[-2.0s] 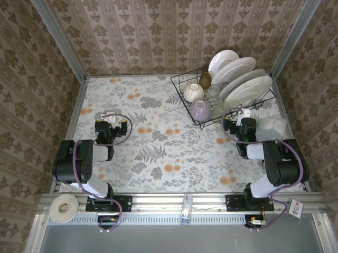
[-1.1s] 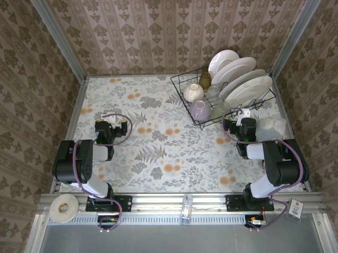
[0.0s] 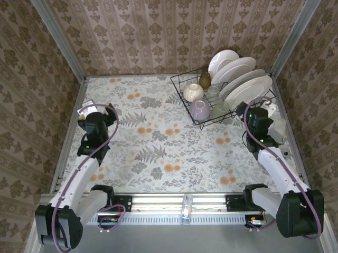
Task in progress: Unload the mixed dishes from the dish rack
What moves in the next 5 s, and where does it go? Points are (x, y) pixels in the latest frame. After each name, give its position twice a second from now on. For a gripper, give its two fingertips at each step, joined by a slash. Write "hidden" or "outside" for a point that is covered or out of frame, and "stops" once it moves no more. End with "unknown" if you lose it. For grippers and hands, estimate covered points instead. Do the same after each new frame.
black wire dish rack: (222, 95) (222, 95) (222, 95) (222, 95) (222, 95) (222, 95) (215, 99) (193, 106) (189, 111) (190, 114) (192, 115)
green striped plate: (248, 92) (248, 92) (248, 92) (248, 92) (248, 92) (248, 92) (242, 93) (223, 95) (215, 96) stops
pink, blue and red patterned plate: (241, 86) (241, 86) (241, 86) (241, 86) (241, 86) (241, 86) (234, 87) (212, 90) (204, 92) stops
large pale pink plate: (233, 74) (233, 74) (233, 74) (233, 74) (233, 74) (233, 74) (225, 76) (198, 83) (187, 86) (187, 90) (189, 92)
small white plate: (224, 65) (224, 65) (224, 65) (224, 65) (224, 65) (223, 65) (214, 68) (184, 79) (171, 86) (168, 91) (170, 93)
cream bowl: (193, 93) (193, 93) (193, 93) (193, 93) (193, 93) (193, 93) (187, 98) (168, 116) (164, 126) (171, 134) (173, 136)
lilac bowl: (200, 110) (200, 110) (200, 110) (200, 110) (200, 110) (199, 110) (195, 115) (185, 131) (184, 138) (194, 142) (198, 143)
amber glass: (205, 81) (205, 81) (205, 81) (205, 81) (205, 81) (204, 81) (197, 85) (174, 99) (165, 109) (167, 115) (170, 118)
clear glass: (212, 93) (212, 93) (212, 93) (212, 93) (212, 93) (212, 93) (206, 97) (189, 108) (183, 115) (187, 119) (190, 121)
frosted green tumbler: (220, 111) (220, 111) (220, 111) hidden hidden hidden hidden (204, 124) (202, 128) (212, 127) (215, 127)
robot's left gripper: (87, 115)/(106, 106) (100, 113)/(116, 104) (141, 114)/(154, 119) (143, 117)/(156, 125) (140, 116)/(154, 124) (139, 116)/(153, 124) (136, 115)/(151, 123) (133, 114)/(149, 121) (128, 116)/(146, 121) (120, 121)/(139, 125) (127, 122)/(144, 126)
robot's right gripper: (246, 104)/(263, 115) (243, 110)/(256, 124) (225, 108)/(236, 121) (214, 110)/(222, 119) (210, 115)/(214, 120) (212, 119)/(212, 120) (209, 125)/(210, 126) (206, 135)/(207, 135) (208, 138)/(209, 138) (221, 137)/(222, 137) (224, 137)/(229, 138)

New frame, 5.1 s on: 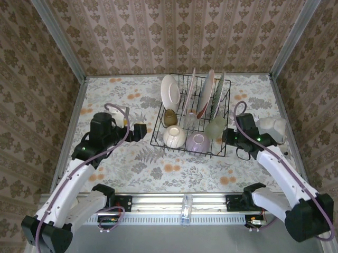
green striped plate: (218, 96) (218, 96) (218, 96) (218, 96) (219, 97) (227, 90) (235, 88) (237, 98) (228, 118) (207, 133) (187, 130)
robot's left gripper: (127, 122)/(145, 125) (133, 116)/(149, 120) (146, 120)/(155, 130) (147, 121)/(155, 131) (146, 120)/(155, 131) (145, 119)/(154, 129) (144, 119)/(154, 127) (143, 118)/(155, 121) (144, 117)/(155, 117) (149, 120)/(159, 121) (148, 116)/(155, 117)
robot's right gripper: (226, 135)/(231, 137) (226, 106)/(244, 111) (219, 95)/(233, 99) (221, 94)/(227, 95) (225, 92)/(226, 93) (236, 87)/(237, 87) (249, 87)/(250, 87) (252, 101)/(253, 102) (244, 120)/(245, 121) (226, 131)/(227, 131) (210, 125)/(210, 125)

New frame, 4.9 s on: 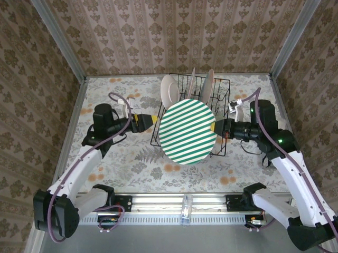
green striped plate: (188, 132) (178, 122) (178, 114) (177, 111) (173, 101) (134, 87) (121, 92) (123, 98) stops
robot's left gripper: (149, 117)/(156, 118) (148, 115)/(152, 115) (154, 113)/(154, 113) (155, 112)/(155, 112) (151, 106)/(151, 106) (114, 92)/(114, 92) (108, 101)/(108, 101) (112, 106)/(112, 106) (112, 102)/(112, 102) (113, 103)/(113, 101) (112, 109)/(114, 101)
robot's right gripper: (211, 126)/(212, 126) (206, 117)/(206, 117) (205, 111)/(205, 111) (205, 108)/(205, 108) (208, 110)/(214, 110) (210, 119)/(219, 118) (210, 129)/(220, 126) (209, 130)/(221, 126) (205, 133)/(218, 128) (196, 139)/(208, 132) (192, 141)/(205, 132)

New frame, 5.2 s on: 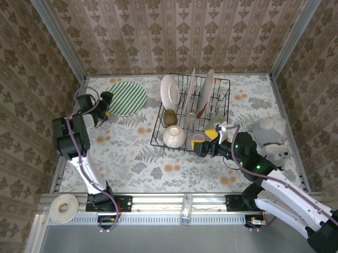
robot's left gripper: (109, 110)/(113, 96) (89, 116)/(95, 100) (84, 131)/(97, 116) (96, 140)/(112, 130) (109, 137)/(127, 135) (119, 134)/(134, 136) (125, 132)/(138, 136) stops
robot's right gripper: (192, 141)/(205, 132) (192, 141)/(205, 132) (191, 141)/(205, 132) (189, 143)/(204, 134) (190, 143)/(205, 133) (214, 112)/(237, 110) (209, 98)/(229, 100) (208, 95)/(221, 97) (207, 94)/(213, 95) (206, 94)/(207, 94) (211, 92)/(211, 92)

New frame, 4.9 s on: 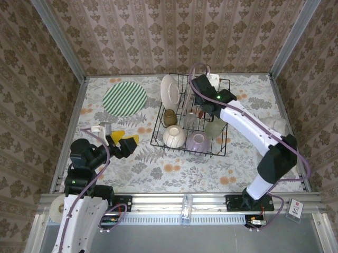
pink, blue and red patterned plate: (203, 92) (213, 88) (219, 91) (205, 122) (185, 130) (177, 124) (175, 119) (171, 112) (149, 90) (113, 85) (116, 94)
robot's left gripper: (125, 132)/(137, 136) (125, 132)/(137, 135) (124, 130)/(136, 132) (134, 126)/(142, 125) (144, 129)/(150, 129) (150, 127)/(153, 127) (152, 124)/(152, 124) (150, 119)/(150, 119) (129, 102)/(129, 102) (98, 101)/(98, 100) (104, 101)/(104, 101)
robot's right gripper: (208, 95)/(209, 95) (223, 89)/(223, 89) (235, 100)/(235, 100) (223, 128)/(224, 128) (209, 130)/(209, 130) (204, 126)/(204, 126) (203, 123)/(204, 123) (200, 115)/(206, 120) (204, 120)/(211, 122) (206, 126)/(213, 126) (208, 133)/(215, 132)

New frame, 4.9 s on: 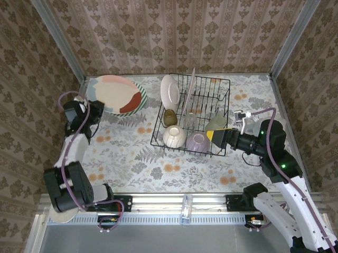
pink, blue and red patterned plate: (114, 94) (124, 94) (124, 96) (125, 97) (125, 99) (124, 101) (123, 102) (124, 100) stops
robot's left gripper: (103, 103)/(103, 103) (111, 101)/(111, 101) (112, 102)/(112, 102) (112, 104)/(113, 99) (108, 110)/(111, 95) (95, 111)/(103, 96) (111, 122)/(122, 109) (116, 123)/(126, 110) (117, 115)/(125, 102) (114, 123)/(124, 109) (135, 125)/(151, 122)
robot's right gripper: (208, 133)/(215, 131) (209, 136)/(217, 134) (208, 136)/(216, 135) (208, 136)/(216, 136) (207, 135)/(215, 136) (206, 133)/(214, 133) (204, 130)/(213, 130) (206, 130)/(215, 130) (206, 130)/(216, 130) (209, 128)/(221, 130) (214, 125)/(229, 130)

